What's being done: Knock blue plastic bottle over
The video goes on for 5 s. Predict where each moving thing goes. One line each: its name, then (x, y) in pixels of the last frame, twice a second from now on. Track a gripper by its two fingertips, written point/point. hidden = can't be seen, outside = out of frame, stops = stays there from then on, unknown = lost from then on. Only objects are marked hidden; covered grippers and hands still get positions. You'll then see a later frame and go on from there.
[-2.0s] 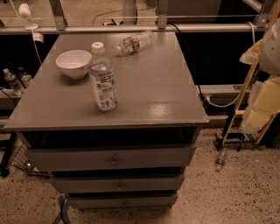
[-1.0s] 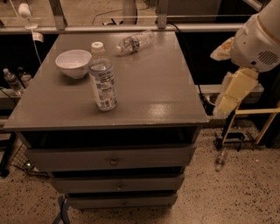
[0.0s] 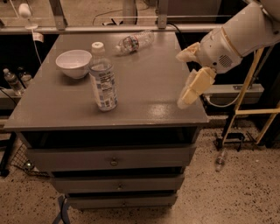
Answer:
robot gripper with yellow fingers: (181, 106)/(177, 57) (166, 101)/(161, 55) (151, 99)/(143, 55) (142, 97)/(133, 55) (133, 95)/(123, 56) (125, 94)/(115, 56) (122, 94)/(113, 56) (119, 96)/(109, 57) (113, 98)/(104, 57) (107, 97)/(101, 61) (96, 90)/(97, 70)

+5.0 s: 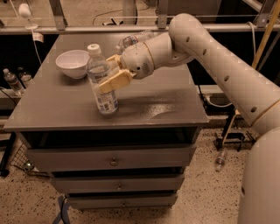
clear plastic bottle with blue and white label: (102, 82) (103, 78) (109, 66) (116, 60) (121, 66) (123, 73) (124, 78) (124, 79) (123, 80) (123, 81) (124, 82)
robot gripper with yellow fingers: (96, 90)/(97, 70) (97, 86)/(98, 66) (104, 76)/(103, 57) (112, 71)/(109, 52) (118, 77)/(115, 58) (123, 85)/(119, 65) (124, 91)/(120, 71) (124, 92)/(120, 72) (123, 93)/(119, 73) (128, 97)/(114, 65) (143, 91)/(125, 53)

